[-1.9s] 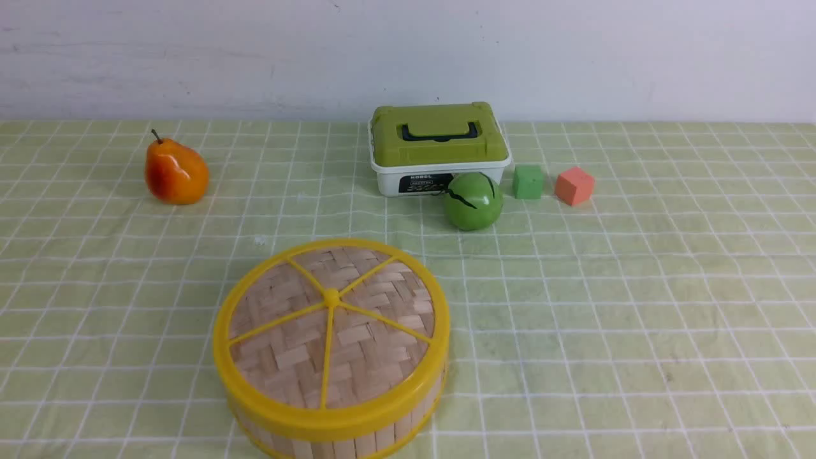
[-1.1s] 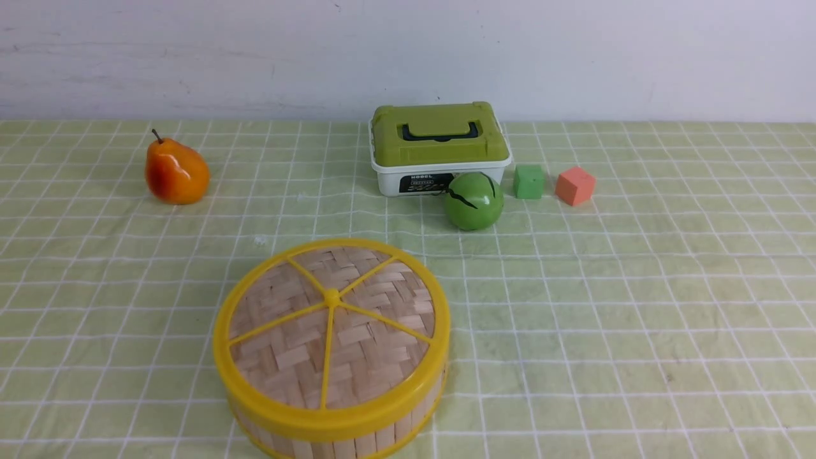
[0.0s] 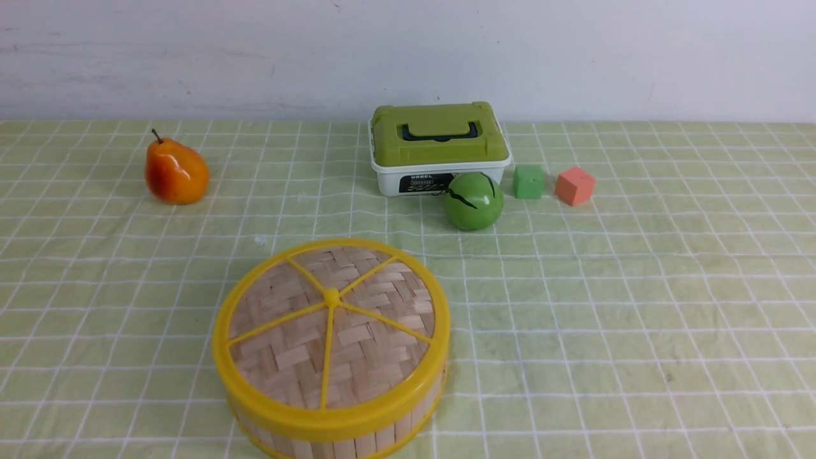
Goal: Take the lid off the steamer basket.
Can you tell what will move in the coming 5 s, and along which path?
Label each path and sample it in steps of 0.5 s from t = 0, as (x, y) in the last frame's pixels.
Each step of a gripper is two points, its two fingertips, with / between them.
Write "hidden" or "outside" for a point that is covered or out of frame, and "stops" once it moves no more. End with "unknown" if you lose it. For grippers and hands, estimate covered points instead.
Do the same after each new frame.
yellow-rimmed woven bamboo lid: (331, 335) (331, 335) (331, 335) (331, 335) (331, 335) (331, 335) (331, 335) (331, 335) (332, 319) (358, 257) (477, 288)
robot's right gripper: outside outside outside outside outside (537, 243)/(539, 241) (332, 263)/(347, 246) (310, 309)/(342, 277) (325, 300)/(332, 293) (351, 149)/(359, 141) (673, 135)/(684, 129)

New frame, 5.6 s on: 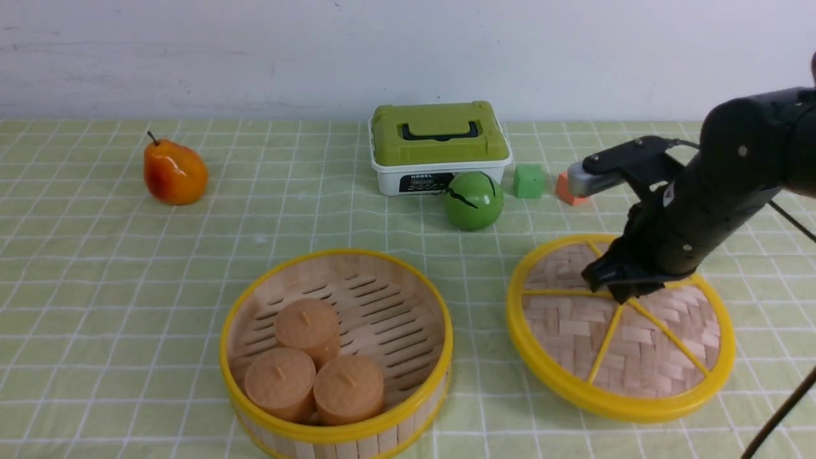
yellow-rimmed woven bamboo lid: (621, 325) (612, 351) stops
robot's right gripper: (617, 289)/(626, 286) (596, 318)/(630, 305) (711, 227)/(771, 206) outside outside outside outside outside outside stops

